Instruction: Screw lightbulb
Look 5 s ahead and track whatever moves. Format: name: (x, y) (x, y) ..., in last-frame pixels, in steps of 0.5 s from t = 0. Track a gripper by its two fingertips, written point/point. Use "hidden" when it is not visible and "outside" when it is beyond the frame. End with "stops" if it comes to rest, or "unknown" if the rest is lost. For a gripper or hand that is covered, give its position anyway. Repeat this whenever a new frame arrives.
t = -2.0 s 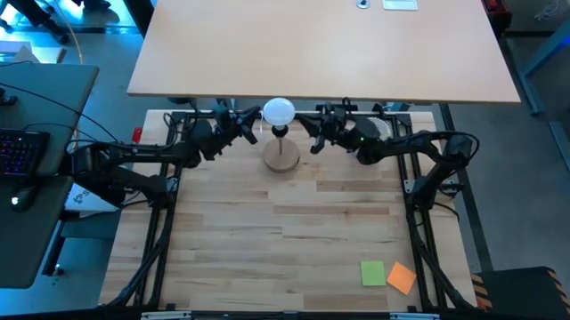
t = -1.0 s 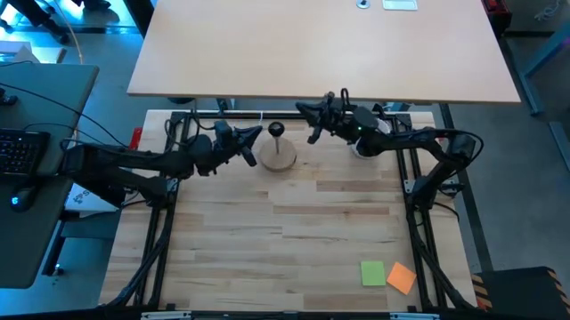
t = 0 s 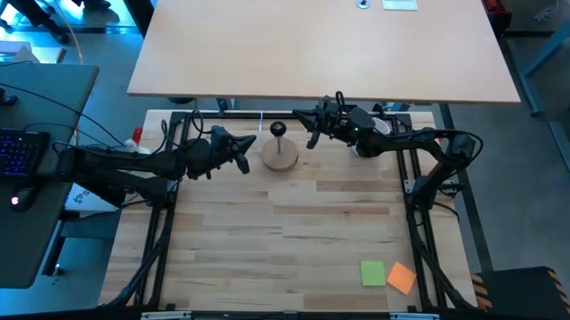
robot's left gripper: (255, 136)/(255, 136) (255, 138)/(255, 138) (255, 138)/(255, 138) (242, 123)/(242, 123) (196, 111)/(201, 114) (181, 108)/(194, 113) (188, 108)/(199, 110) (232, 150)/(240, 153) (194, 196)/(202, 198) (143, 228)/(153, 229) (114, 226)/(122, 231)
robot's right gripper: (293, 111)/(293, 111) (291, 115)/(291, 115) (291, 115)/(291, 115) (291, 117)/(291, 117) (283, 140)/(283, 140) (283, 153)/(283, 153) (293, 153)/(293, 153) (294, 148)/(294, 148) stops

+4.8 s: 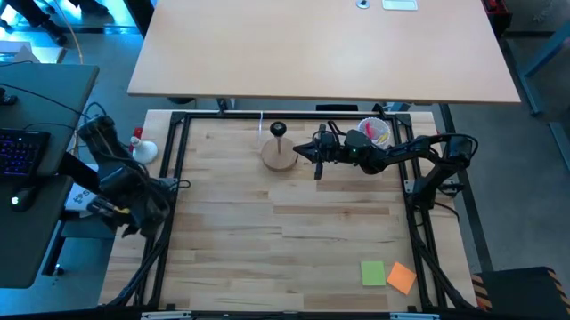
robot's left gripper: (114, 231)/(123, 236) (112, 220)/(120, 226) (93, 201)/(97, 208) (95, 179)/(97, 187) (104, 171)/(106, 178) (107, 170)/(111, 175) (103, 167)/(105, 174) (110, 159)/(112, 165) (118, 144)/(119, 146) (138, 142)/(138, 143) (126, 133)/(126, 133)
robot's right gripper: (293, 148)/(293, 148) (293, 146)/(293, 146) (286, 141)/(286, 141) (276, 134)/(276, 134) (273, 132)/(273, 132) (273, 130)/(273, 130) (273, 130)/(273, 130) (273, 130)/(273, 130) (273, 127)/(273, 127) (272, 129)/(272, 129) (270, 136)/(270, 136)

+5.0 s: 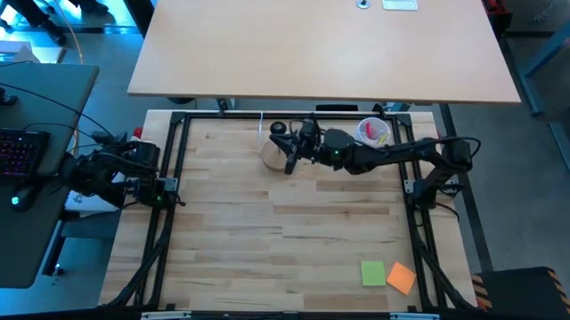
robot's left gripper: (126, 133)/(126, 133) (128, 142)/(128, 142) (126, 144)/(128, 149) (126, 144)/(132, 155) (123, 143)/(131, 153) (123, 139)/(128, 151) (89, 124)/(91, 135) (53, 112)/(46, 123) (38, 119)/(35, 133) (43, 186)/(44, 204) (131, 248)/(130, 263)
robot's right gripper: (270, 136)/(270, 136) (276, 141)/(276, 141) (279, 142)/(279, 142) (280, 138)/(280, 138) (281, 136)/(281, 136) (280, 139)/(280, 139) (264, 144)/(264, 144) (259, 148)/(259, 148) (257, 153)/(257, 153) (256, 154)/(256, 154) (252, 162)/(252, 162)

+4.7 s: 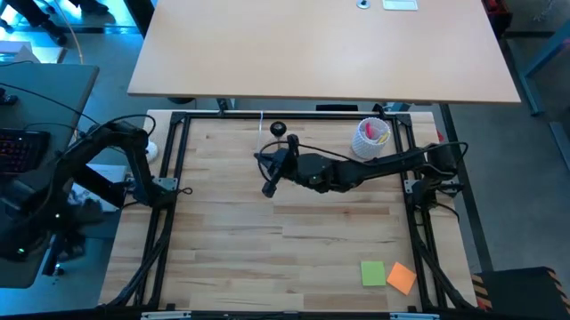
robot's left gripper: (76, 222)/(78, 239) (166, 241)/(165, 258) (202, 181)/(211, 194) (194, 141)/(209, 147) (169, 150)/(183, 155) (155, 149)/(169, 153) (151, 149)/(165, 144) (147, 147)/(157, 136) (139, 148)/(148, 137) (132, 152)/(141, 141) (127, 156)/(137, 147)
robot's right gripper: (255, 154)/(255, 154) (251, 166)/(252, 166) (266, 171)/(266, 171) (278, 182)/(278, 182) (285, 186)/(285, 186) (289, 187)/(289, 187) (302, 180)/(302, 180) (323, 163)/(323, 163) (325, 165)/(325, 165) stops

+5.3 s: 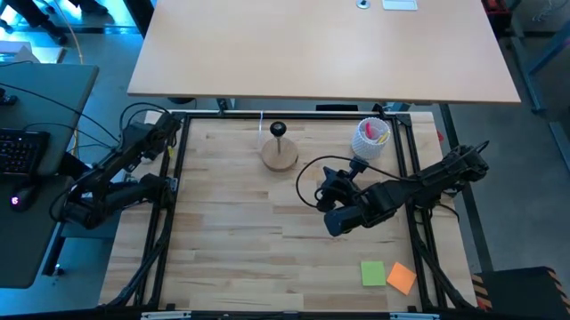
robot's left gripper: (130, 155)/(141, 146) (136, 152)/(147, 144) (133, 151)/(145, 143) (131, 152)/(145, 143) (125, 148)/(140, 139) (131, 150)/(145, 141) (129, 149)/(144, 142) (131, 148)/(142, 143) (133, 146)/(140, 143) stops

